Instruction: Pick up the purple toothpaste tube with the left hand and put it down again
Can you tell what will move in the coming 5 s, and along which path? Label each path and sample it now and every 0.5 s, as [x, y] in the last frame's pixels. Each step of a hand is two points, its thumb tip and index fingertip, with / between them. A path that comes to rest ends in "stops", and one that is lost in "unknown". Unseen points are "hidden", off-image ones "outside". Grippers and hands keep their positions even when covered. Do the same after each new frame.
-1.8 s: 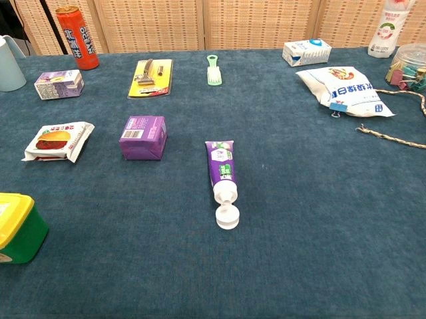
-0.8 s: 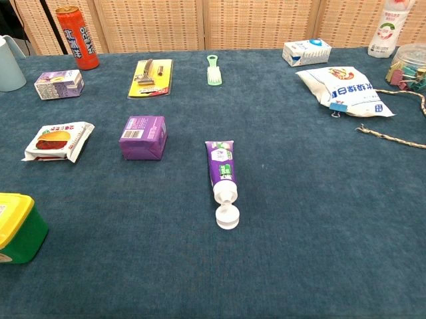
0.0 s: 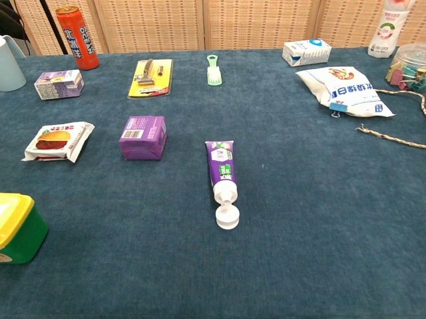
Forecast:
purple toothpaste tube: [223, 178] [223, 178] [223, 178] [223, 178] [223, 178] [223, 178] [223, 178] [220, 174] [201, 160] [186, 159] [195, 162]
left robot hand: outside [73, 122]/[129, 73] [126, 149]/[180, 110] [160, 167]/[213, 135] [191, 183]/[241, 156] [203, 187]/[249, 160] [206, 187]/[246, 164] [208, 176]/[233, 166] [191, 161]/[212, 158] [176, 158]/[206, 153] [186, 158]/[231, 140]

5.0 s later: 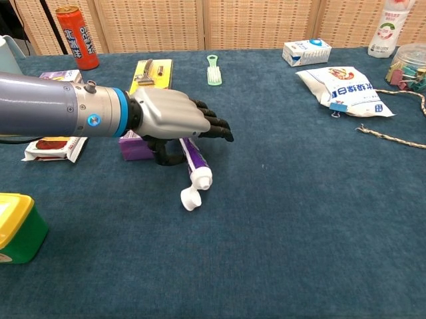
purple toothpaste tube: [195, 162] [211, 157] [214, 158] [215, 158] [225, 158] [224, 158] [222, 158] [218, 158] [213, 157] [210, 152] [211, 131]
left robot hand: [186, 158]/[231, 140] [189, 153]/[236, 130] [190, 165]/[242, 135] [207, 169]/[247, 150] [230, 175]/[268, 151] [225, 174]/[254, 157] [221, 174]/[242, 162] [218, 174]/[237, 161] [216, 172]/[234, 158] [217, 165]/[232, 151] [220, 143]/[232, 128]

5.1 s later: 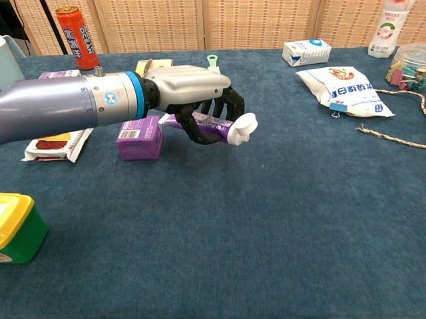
purple toothpaste tube: [212, 126] [192, 94] [181, 68] [188, 51] [211, 48] [227, 51] [233, 52] [235, 52] [234, 51] [230, 49] [233, 42]
left robot hand: [220, 138]/[232, 122] [199, 106]/[214, 90] [188, 80]/[206, 65] [198, 61]/[216, 48] [221, 59]/[237, 46] [239, 63]/[256, 51] [248, 65]/[264, 53] [250, 65]/[267, 53] [248, 65]/[265, 52] [246, 62]/[262, 50] [246, 59]/[261, 49]
right robot hand: outside outside outside [365, 85]/[337, 36] [338, 83]/[311, 31] [314, 82]/[288, 30] [298, 87]/[271, 36] [294, 92]/[267, 42] [293, 95]/[265, 47] [293, 98]/[267, 53] [291, 98]/[267, 57]

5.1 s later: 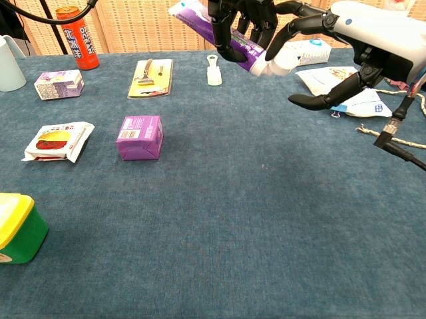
purple toothpaste tube: [233, 41] [225, 38] [214, 47] [200, 43] [188, 37] [186, 27] [194, 17] [221, 11] [256, 12] [276, 17] [288, 19]
left robot hand: [246, 58]/[260, 49] [242, 53]/[258, 42] [230, 61]/[244, 51] [217, 57]/[231, 46] [205, 47]/[219, 36] [204, 37]/[218, 25] [214, 27]/[227, 13] [243, 23]/[254, 8] [278, 24]/[288, 8] [300, 29]/[309, 11] [313, 30]/[319, 13]
right robot hand: [290, 98]/[267, 58] [291, 120]/[264, 78] [302, 106]/[276, 63] [325, 87]/[307, 36] [345, 71]/[350, 6] [361, 12]/[373, 0] [369, 0]/[366, 0] [381, 0]/[372, 0] [376, 0]/[359, 0] [379, 0]/[363, 0] [376, 0]/[356, 0]

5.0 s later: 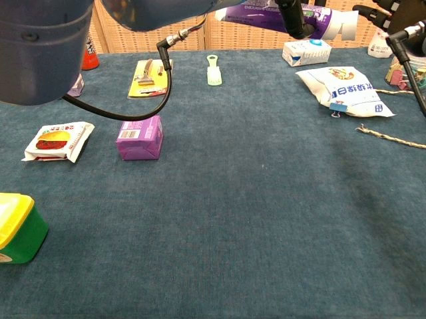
purple toothpaste tube: [288, 19] [290, 22] [272, 21] [268, 21] [267, 22] [269, 21] [271, 19] [274, 15] [278, 13] [280, 12] [282, 10]
left robot hand: [313, 30]/[319, 13] [314, 34]/[321, 15] [295, 33]/[302, 15] [292, 34]/[299, 15] [291, 35]/[298, 15] [293, 34]/[299, 15] [294, 32]/[300, 13] [296, 29]/[303, 10] [299, 26]/[306, 8] [301, 26]/[308, 7] [302, 24]/[309, 6]
right robot hand: [376, 0]/[356, 0] [369, 0]/[346, 0] [356, 0]/[326, 0] [347, 0]/[314, 0] [338, 0]/[305, 0] [336, 0]/[300, 0] [337, 0]/[301, 0] [339, 0]/[305, 0] [341, 0]/[309, 0] [343, 0]/[311, 0] [345, 0]/[314, 0]

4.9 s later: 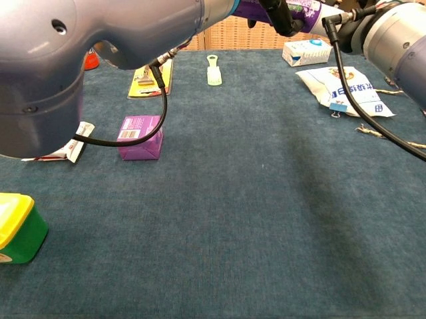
purple toothpaste tube: [282, 10] [282, 10] [281, 11] [280, 13] [270, 15] [245, 28] [221, 66] [276, 178] [285, 187] stops
left robot hand: [302, 25]/[309, 6] [303, 24]/[309, 5] [304, 24]/[309, 5] [303, 26]/[309, 7] [292, 30]/[300, 10] [269, 43]/[279, 21] [245, 79]/[259, 63] [229, 80]/[255, 54] [181, 51]/[207, 19] [109, 28]/[127, 2] outside
right robot hand: [345, 0]/[313, 0] [347, 0]/[316, 0] [349, 0]/[318, 0] [349, 0]/[318, 0] [354, 0]/[321, 0] [369, 0]/[336, 0] [379, 0]/[346, 0] [394, 0]/[364, 0] [405, 1]/[387, 0] [402, 8]/[419, 0] [399, 31]/[419, 0]

